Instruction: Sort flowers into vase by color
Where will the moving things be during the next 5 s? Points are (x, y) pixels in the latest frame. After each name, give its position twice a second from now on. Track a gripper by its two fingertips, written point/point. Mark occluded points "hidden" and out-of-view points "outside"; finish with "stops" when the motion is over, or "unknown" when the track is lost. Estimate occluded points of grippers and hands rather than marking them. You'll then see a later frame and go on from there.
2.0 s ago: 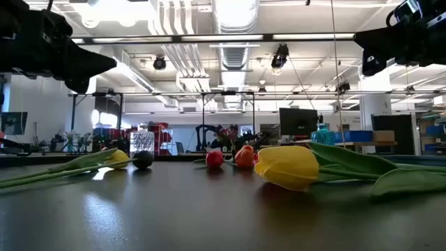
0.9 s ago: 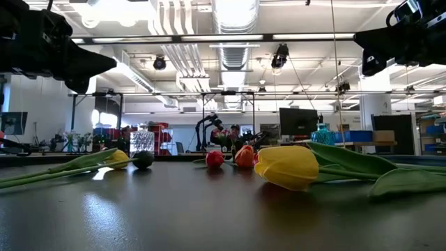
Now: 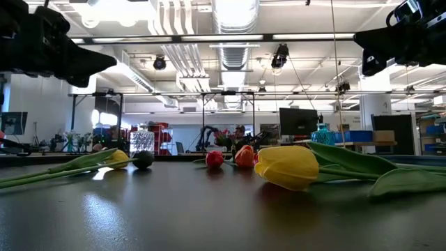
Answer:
left gripper: (116, 61)/(116, 63) (115, 45)/(115, 48) (138, 56)/(139, 57) (161, 67)/(163, 66) (185, 78)/(188, 76) (196, 107)/(199, 105) (197, 116)/(200, 115) (200, 109)/(204, 108) (200, 110)/(203, 108) (201, 122)/(204, 121) (204, 135)/(207, 135)

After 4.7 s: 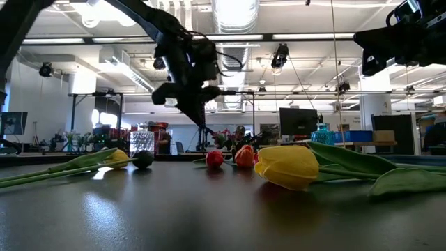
red tulip: (214, 159) (214, 159) (214, 159) (214, 159) (215, 159) (231, 159) (231, 159) (231, 159) (231, 159) (234, 155) (245, 137)
orange tulip: (243, 158) (243, 158) (243, 158) (243, 158) (243, 158) (252, 157) (252, 157) (252, 157) (252, 157) (256, 157) (265, 158)
left gripper: (202, 128)/(205, 128) (204, 140)/(209, 139) (207, 152)/(212, 151) (208, 160)/(214, 158) (208, 161)/(214, 160) (206, 155)/(212, 155) (206, 157)/(210, 156) (206, 159)/(209, 158) (207, 159)/(210, 159) (209, 158)/(212, 157) (217, 143)/(219, 142)

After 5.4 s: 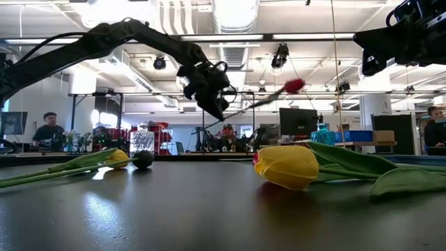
red tulip: (262, 102) (273, 97) (290, 119) hidden hidden hidden hidden hidden hidden hidden hidden
left gripper: (222, 121)/(224, 119) (237, 115)/(239, 113) (247, 114)/(249, 111) (228, 104)/(229, 102) (203, 83)/(202, 86) (183, 71)/(182, 73) (167, 72)/(166, 75) (163, 70)/(163, 71) (163, 66)/(165, 64) stops
right gripper: (354, 36)/(354, 39) (354, 36)/(354, 39) (354, 36)/(354, 39) (354, 36)/(354, 39) (354, 35)/(354, 40) (354, 32)/(352, 38) (346, 30)/(346, 33) (330, 49)/(328, 50) (310, 82)/(306, 81) (317, 107)/(307, 106) (329, 130)/(314, 129)

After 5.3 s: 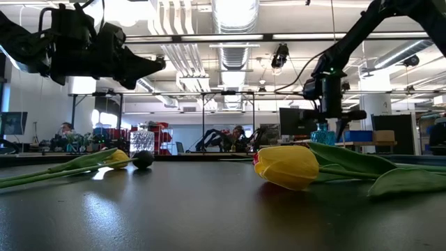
red tulip: hidden hidden hidden hidden hidden (262, 101) (246, 90) (230, 78) (220, 71) stops
left gripper: (163, 65)/(165, 62) (163, 65)/(165, 62) (163, 65)/(165, 62) (171, 66)/(172, 65) (180, 67)/(180, 68) (188, 68)/(187, 71) (201, 69)/(199, 73) (214, 71)/(212, 75) (220, 71)/(218, 76) (217, 69)/(214, 73) (218, 67)/(216, 71)
right gripper: (337, 144)/(318, 143) (337, 151)/(320, 149) (339, 155)/(323, 153) (318, 127)/(306, 124) (296, 99)/(289, 96) (275, 70)/(272, 68) (261, 55)/(260, 54) (246, 39)/(247, 41) (238, 30)/(239, 33) (237, 29)/(239, 32) (235, 27)/(236, 30)

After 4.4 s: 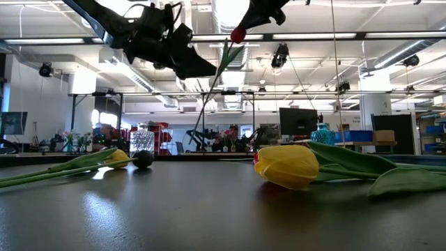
red tulip: (220, 72) (218, 70) (217, 68) (215, 67) (211, 67) (196, 59) (181, 51) (179, 47) (180, 45) (207, 38) (266, 31)
left gripper: (217, 69)/(214, 74) (218, 68)/(215, 72) (218, 66)/(217, 70) (217, 67)/(216, 70) (212, 72)/(211, 74) (198, 62)/(197, 65) (185, 50)/(183, 53) (181, 42)/(180, 46) (181, 37)/(179, 41) (182, 45)/(179, 44) (184, 55)/(179, 47)
right gripper: (238, 29)/(239, 32) (235, 27)/(237, 30) (233, 25)/(235, 28) (235, 20)/(234, 21) (241, 9)/(237, 6) (242, 22)/(243, 22) (214, 45)/(219, 51) (181, 51)/(188, 58) (174, 51)/(179, 56) (203, 47)/(205, 49) (262, 40)/(264, 41)

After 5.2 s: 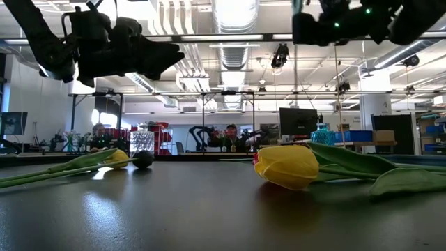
red tulip: (297, 31) (310, 52) (314, 57) (313, 67) (312, 77) (311, 87) (308, 94) (304, 100) stops
left gripper: (184, 55)/(179, 47) (184, 55)/(179, 47) (184, 55)/(179, 47) (184, 56)/(179, 48) (184, 56)/(179, 48) (184, 56)/(179, 49) (184, 57)/(178, 50) (183, 59)/(177, 53) (180, 64)/(175, 61) (176, 68)/(173, 69) (174, 71)/(171, 74)
right gripper: (293, 38)/(296, 39) (309, 63)/(312, 63) (314, 68)/(317, 68) (313, 79)/(317, 79) (312, 90)/(316, 90) (311, 102)/(316, 102) (305, 93)/(313, 91) (302, 90)/(313, 88) (314, 114)/(323, 111) (326, 137)/(332, 134) (334, 151)/(338, 149)

